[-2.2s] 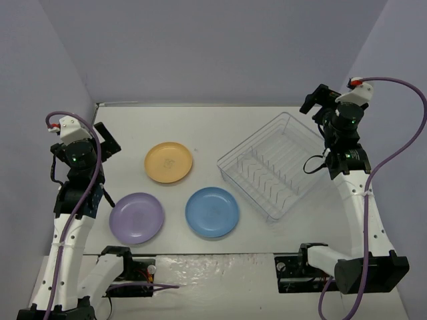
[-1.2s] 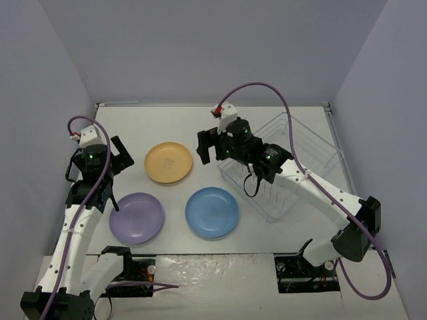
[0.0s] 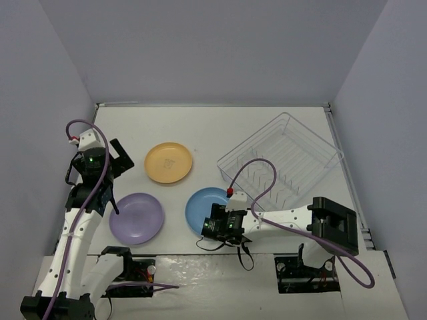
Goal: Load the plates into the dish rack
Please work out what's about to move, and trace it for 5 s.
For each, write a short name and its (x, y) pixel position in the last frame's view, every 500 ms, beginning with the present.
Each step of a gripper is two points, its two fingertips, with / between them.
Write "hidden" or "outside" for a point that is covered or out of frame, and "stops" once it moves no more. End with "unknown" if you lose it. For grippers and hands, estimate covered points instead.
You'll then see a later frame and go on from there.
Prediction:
blue plate: (212, 213) (211, 212) (202, 211) (201, 182) (228, 150) (271, 132) (284, 125) (263, 131) (255, 138) (250, 147) (247, 154)
robot's left gripper: (101, 169)/(125, 156) (99, 171)/(124, 158) (97, 172)/(121, 158) (96, 173)/(120, 159) (93, 174)/(118, 160) (96, 175)/(120, 161) (99, 176)/(123, 163) stops
robot's right gripper: (218, 222)/(240, 225) (227, 225)/(235, 227) (218, 216)/(221, 216) (222, 184)/(224, 184) (238, 105)/(240, 104) (269, 95)/(269, 93) (278, 112)/(278, 111) (265, 116)/(265, 114) (256, 126)/(256, 125) (247, 134)/(247, 133) (244, 147)/(242, 138)

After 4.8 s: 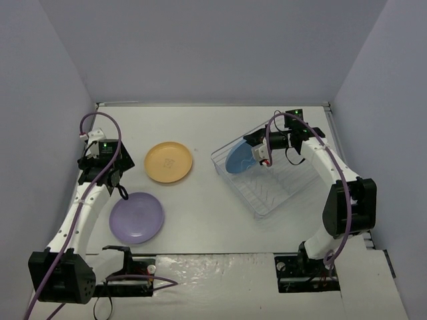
yellow plate: (168, 163) (168, 163) (168, 163) (168, 163) (167, 161) (163, 147) (170, 144) (181, 156) (207, 131) (272, 123) (282, 160)
robot's left gripper: (99, 175)/(123, 162) (104, 170)/(127, 159) (113, 165)/(136, 156) (129, 165)/(150, 157) (147, 166)/(150, 165) (136, 149)/(138, 148) (142, 148)/(143, 148) (153, 153)/(154, 153) (133, 153)/(159, 152) (118, 166)/(145, 159) (115, 175)/(141, 165)
robot's right gripper: (244, 140)/(243, 139) (246, 156)/(239, 132) (246, 114)/(262, 88) (292, 108)/(315, 121) (308, 135)/(328, 153) (290, 139)/(314, 149) (214, 154)/(232, 141) (201, 153)/(206, 149) (224, 128)/(226, 127) (292, 107)/(293, 104) (286, 143)/(286, 141)

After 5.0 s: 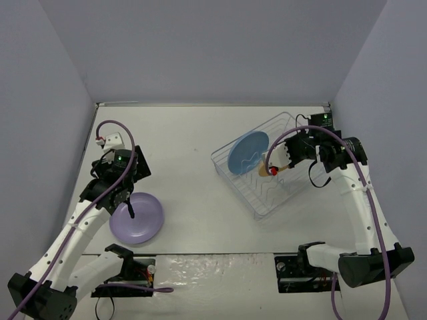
yellow plate: (282, 160) (268, 152) (256, 160) (257, 164) stops
purple plate: (137, 218) (137, 218) (137, 218) (137, 218) (137, 218) (137, 218) (137, 218) (138, 215) (144, 195) (150, 174) (155, 159)
robot's left gripper: (115, 175)/(141, 166) (116, 180)/(142, 170) (115, 183)/(140, 173) (115, 185)/(140, 173) (107, 197)/(129, 181) (127, 190)/(149, 178) (149, 203)/(173, 198) (156, 211)/(166, 209) (163, 206)/(164, 206) (175, 159)/(176, 158) (167, 142)/(168, 141)
robot's right gripper: (286, 144)/(285, 141) (268, 137)/(267, 135) (257, 145)/(256, 143) (257, 151)/(256, 149) (260, 161)/(252, 139) (249, 134)/(259, 104) (267, 100)/(297, 99) (279, 105)/(309, 108) (278, 106)/(307, 109) (242, 123)/(267, 113) (190, 188)/(204, 164)

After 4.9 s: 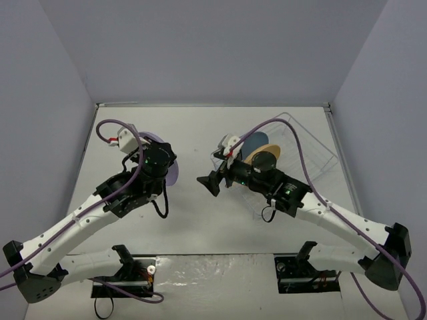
purple plate: (154, 159) (160, 158) (166, 158) (199, 113) (252, 107) (296, 147) (287, 162) (278, 172) (273, 178) (273, 181) (274, 182)
robot's left gripper: (166, 144)/(167, 143) (169, 143)/(170, 142) (166, 147)/(166, 145) (152, 145)/(174, 131) (133, 156)/(158, 144) (125, 158)/(148, 146) (123, 159)/(146, 146) (122, 161)/(146, 148) (118, 161)/(142, 147) (118, 162)/(142, 149) (114, 163)/(137, 149)
robot's right gripper: (198, 177)/(214, 154) (174, 192)/(189, 169) (177, 162)/(180, 160) (200, 128)/(203, 126) (281, 87)/(284, 83) (308, 136)/(308, 131) (297, 159)/(296, 155) (284, 163)/(282, 159) (280, 168)/(279, 164) (272, 177)/(267, 170) (275, 183)/(262, 161)

